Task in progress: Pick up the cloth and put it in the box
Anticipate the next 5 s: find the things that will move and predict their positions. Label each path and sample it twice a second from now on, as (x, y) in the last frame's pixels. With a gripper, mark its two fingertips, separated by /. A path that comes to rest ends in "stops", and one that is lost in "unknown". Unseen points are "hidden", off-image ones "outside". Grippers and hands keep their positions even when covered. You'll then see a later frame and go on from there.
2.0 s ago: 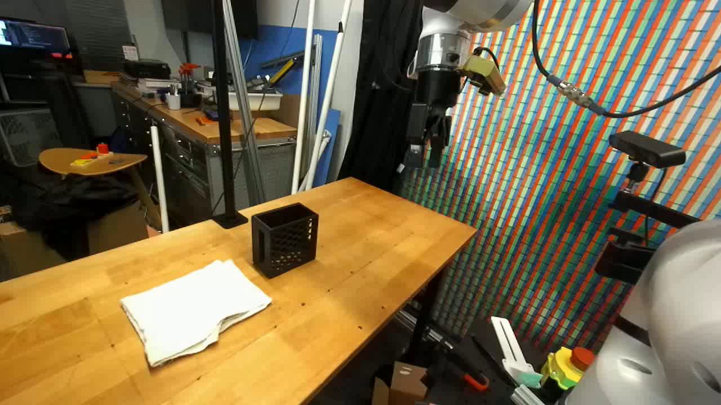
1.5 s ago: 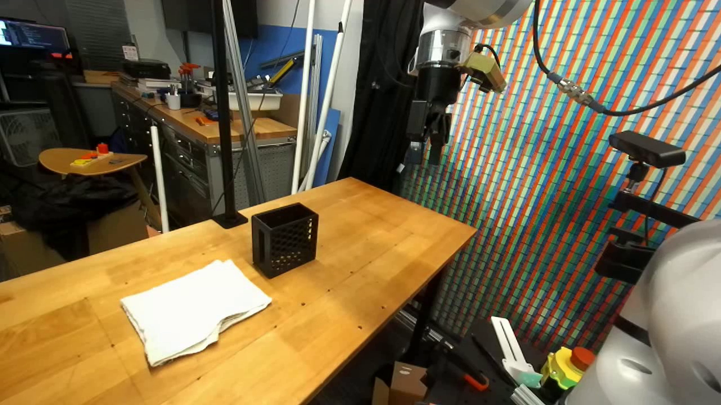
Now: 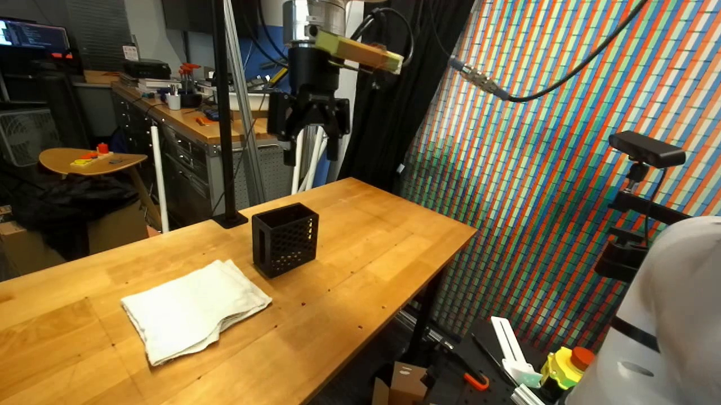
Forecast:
white cloth: (194, 309) (194, 309) (194, 309) (194, 309) (194, 309) (194, 309) (194, 309) (197, 309) (190, 314) (187, 316) (196, 293)
gripper: (332, 159)/(294, 165) (270, 155)/(224, 160) (229, 168)/(178, 176) (191, 204)/(137, 217) (179, 241)/(129, 263) (185, 279)/(145, 308) (210, 285)/(183, 314) (224, 288)/(201, 317) (215, 300)/(198, 322) (208, 312)/(204, 317) (213, 303)/(210, 306)

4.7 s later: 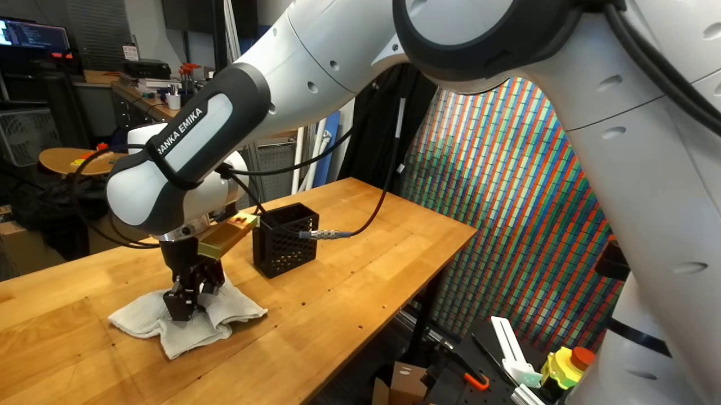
white cloth: (187, 315) (204, 274) (238, 225) (278, 185) (281, 178) (275, 193) (278, 209) stops
gripper: (207, 313)/(205, 316) (220, 281)/(218, 283) (255, 216)/(252, 217) (302, 173)/(300, 174) (294, 172)/(291, 173) (289, 188)/(286, 189) (287, 209)/(283, 210) (290, 220)/(287, 221) (296, 219)/(292, 220) (292, 216)/(289, 217) (291, 204)/(281, 208)

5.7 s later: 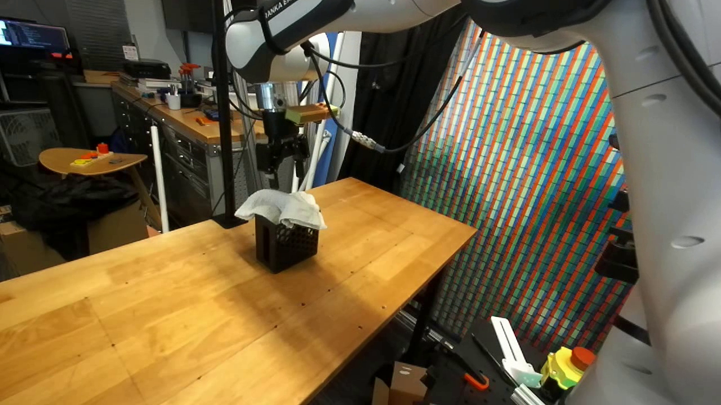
gripper: (301, 177)/(278, 187) (294, 171)/(282, 177) (285, 177)/(283, 178) (289, 190)/(286, 191) (287, 206)/(285, 207) (286, 218)/(283, 219) (288, 223)/(285, 224) (289, 226)/(286, 227) (287, 224)/(284, 226) (293, 225)/(290, 227) (302, 201)/(299, 203)

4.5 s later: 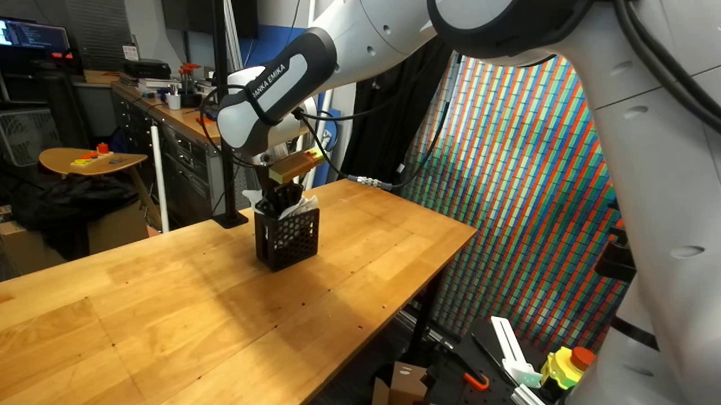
white cloth: (282, 213) (287, 209) (287, 209) (287, 209) (287, 209) (287, 209) (287, 210) (288, 211) (291, 217) (305, 231) (312, 237)
black perforated box: (286, 235) (291, 233) (292, 233) (292, 233) (292, 233) (292, 233) (292, 233) (292, 233) (293, 233) (306, 236) (313, 237)
gripper: (292, 225)/(289, 228) (301, 203)/(299, 205) (306, 177)/(303, 179) (302, 166)/(299, 167) (307, 178)/(303, 180) (286, 179)/(282, 180) (285, 179)/(281, 180) (289, 198)/(285, 199) (297, 217)/(293, 218) (313, 233)/(309, 234) (320, 238)/(317, 239)

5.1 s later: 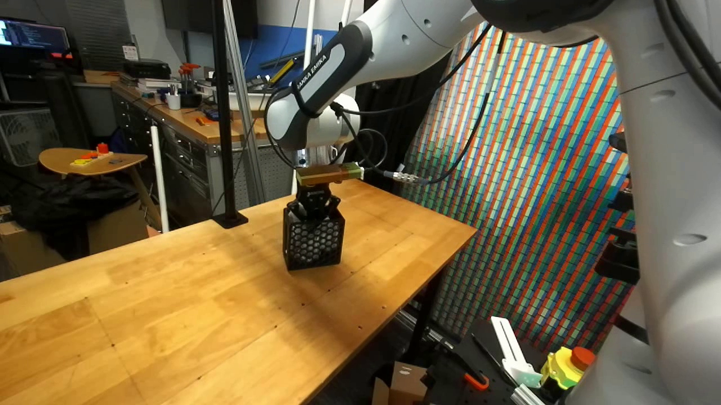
gripper: (320, 235)/(316, 236) (316, 207)/(312, 208) (310, 188)/(306, 189) (304, 190)/(300, 191) (295, 195)/(291, 197) (301, 204)/(297, 205) (301, 215)/(297, 217) (304, 226)/(300, 227) (307, 228)/(303, 229) (306, 227)/(302, 228) (310, 223)/(306, 223)

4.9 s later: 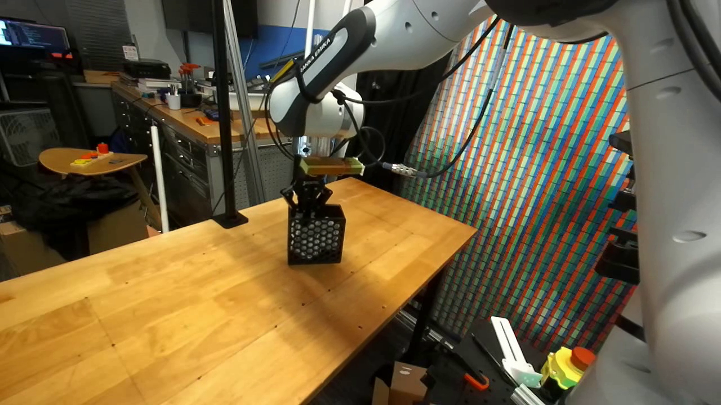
gripper: (308, 225)/(304, 226) (314, 216)/(310, 216) (316, 215)/(312, 215) (317, 219)/(313, 219) (318, 224)/(314, 225) (321, 231)/(317, 232) (320, 239)/(316, 239) (317, 242)/(314, 243) stops

